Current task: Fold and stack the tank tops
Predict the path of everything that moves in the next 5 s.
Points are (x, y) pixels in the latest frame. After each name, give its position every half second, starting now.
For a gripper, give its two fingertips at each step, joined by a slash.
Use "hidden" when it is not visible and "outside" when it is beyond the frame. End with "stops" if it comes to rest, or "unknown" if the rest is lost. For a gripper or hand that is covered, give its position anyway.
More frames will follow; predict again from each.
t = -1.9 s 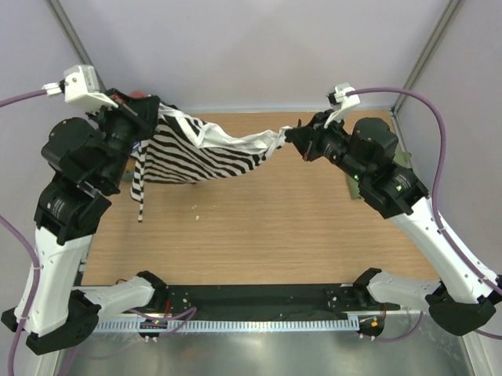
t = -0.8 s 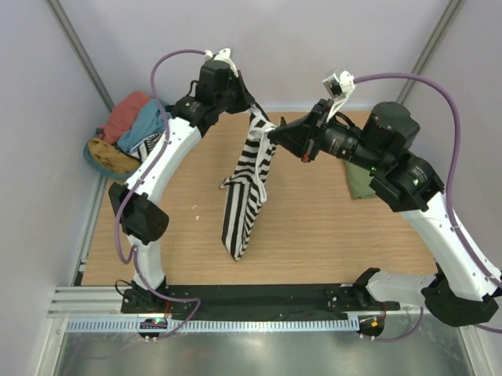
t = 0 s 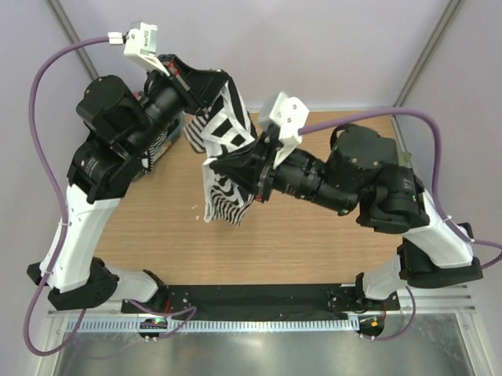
black-and-white striped tank top: (226, 153) (230, 163) (246, 174) (259, 181) (263, 183) (262, 185) (262, 189) (262, 189) (262, 189) (262, 170) (263, 148)
robot's left gripper: (227, 72)/(227, 72) (270, 78)/(270, 78) (256, 129)/(278, 122) (207, 161)/(232, 155) (197, 204)/(220, 199) (203, 222)/(203, 222) (200, 219)/(201, 219) (201, 218)/(201, 218) (200, 217)/(200, 217) (199, 212)/(200, 212) (199, 135)/(199, 135)
robot's right gripper: (211, 159)/(211, 159) (212, 108)/(212, 108) (266, 113)/(266, 113) (318, 131)/(318, 131) (317, 136)/(317, 136) (321, 145)/(321, 146) (333, 186)/(349, 195) (300, 184)/(317, 188) (289, 180)/(303, 182) (300, 180)/(300, 180) (316, 119)/(316, 119)

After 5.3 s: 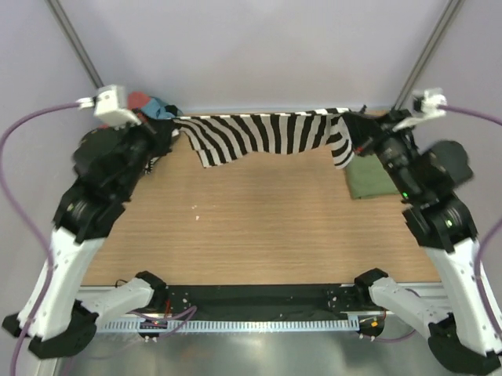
black-and-white striped tank top: (263, 136) (261, 181) (261, 195) (259, 183) (259, 183) (259, 183) (259, 183) (259, 183) (259, 183) stops
robot's left gripper: (172, 119)/(172, 119) (171, 126)/(171, 126) (203, 163)/(203, 163) (192, 136)/(210, 127) (201, 166)/(219, 159) (199, 201)/(217, 195) (197, 213)/(216, 208) (194, 215)/(213, 208) (193, 218)/(212, 211) stops
robot's right gripper: (345, 111)/(346, 111) (337, 118)/(337, 118) (309, 153)/(309, 153) (297, 126)/(314, 131) (311, 154)/(324, 159) (311, 166)/(315, 168) (325, 135)/(327, 136) (313, 159)/(323, 164) (317, 161)/(317, 161) (323, 130)/(323, 130) (322, 136)/(338, 141)

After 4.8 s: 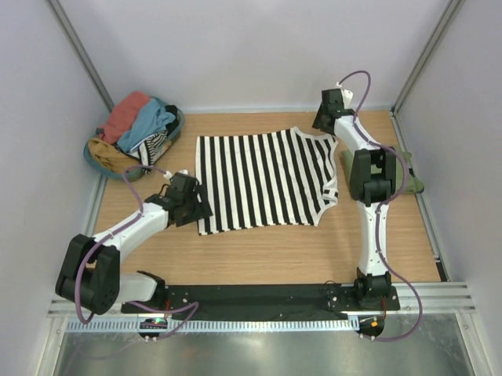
robot's left gripper: (192, 220)/(211, 213) (190, 224)/(209, 217) (190, 228)/(205, 222) (200, 229)/(206, 227) (201, 228)/(201, 228) (201, 226)/(201, 226) (200, 224)/(200, 224) (200, 226)/(200, 226) (202, 228)/(204, 227) (193, 233)/(205, 228) (199, 234)/(202, 232)
robot's right gripper: (319, 127)/(334, 132) (327, 147)/(339, 152) (324, 182)/(333, 185) (320, 183)/(331, 186) (320, 186)/(331, 188) (323, 193)/(326, 194) (342, 192)/(342, 192) (348, 192)/(363, 200) (315, 208)/(328, 213) (309, 222)/(320, 225) (310, 225)/(314, 226)

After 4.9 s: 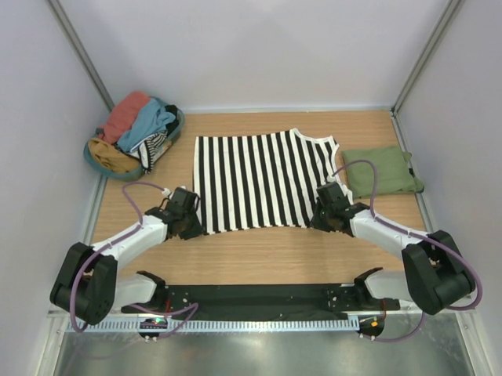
black-and-white striped tank top: (264, 181) (265, 181) (266, 173) (266, 168) (266, 166) (266, 164) (266, 164) (266, 169) (266, 181) (266, 188) (266, 188)
robot's left gripper: (199, 234)/(202, 232) (200, 229)/(200, 229) (196, 198)/(196, 198) (196, 180)/(196, 180) (195, 174)/(195, 174) (181, 183)/(199, 173) (184, 201)/(200, 191) (196, 190)/(197, 189) (196, 205)/(197, 205) (174, 227)/(195, 210) (186, 170)/(206, 159)
robot's right gripper: (310, 225)/(314, 226) (312, 219)/(312, 219) (302, 189)/(302, 189) (302, 170)/(302, 170) (301, 164)/(301, 164) (298, 168)/(315, 173) (303, 190)/(322, 197) (307, 189)/(310, 190) (317, 203)/(318, 203) (312, 210)/(329, 215) (295, 156)/(311, 158)

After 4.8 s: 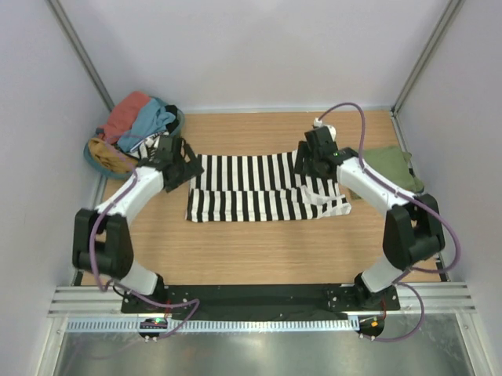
black-and-white striped tank top: (266, 188) (266, 188) (266, 188) (266, 187) (267, 186) (266, 190) (266, 195) (265, 199) stops
robot's left gripper: (179, 185)/(200, 172) (188, 163)/(208, 155) (190, 159)/(205, 154) (199, 155)/(199, 155) (196, 159)/(196, 159) (193, 158)/(193, 158) (193, 176)/(193, 175) (187, 182)/(187, 182) (182, 195)/(186, 193) (171, 205)/(194, 194) (191, 207)/(198, 203)
robot's right gripper: (298, 170)/(316, 173) (293, 152)/(310, 153) (291, 151)/(304, 152) (294, 149)/(294, 149) (298, 144)/(298, 144) (300, 151)/(301, 151) (305, 170)/(305, 170) (305, 179)/(305, 179) (306, 189)/(306, 190) (304, 197)/(328, 202) (307, 211)/(324, 217)

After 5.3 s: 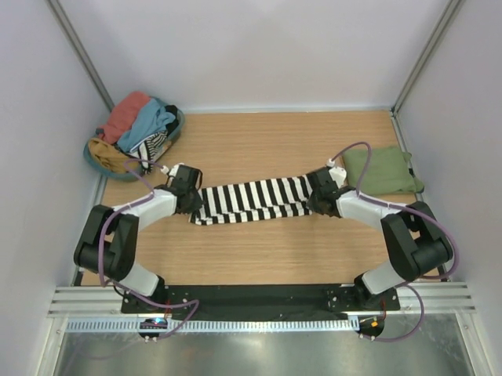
robot's left gripper: (198, 207)/(199, 207) (226, 243)/(227, 243) (214, 250)/(239, 245) (203, 235)/(226, 229) (227, 238)/(228, 238) (248, 253)/(259, 251) (245, 254)/(257, 252) (232, 253)/(243, 251) (233, 253)/(242, 252) (228, 254)/(237, 252) (232, 254)/(243, 252)
robot's right gripper: (314, 206)/(314, 206) (297, 165)/(301, 167) (289, 157)/(307, 162) (286, 158)/(303, 164) (289, 151)/(293, 153) (279, 139)/(285, 142) (290, 162)/(302, 169) (288, 221)/(299, 223) (286, 248)/(299, 250) (284, 255)/(293, 256) (286, 259)/(286, 259)

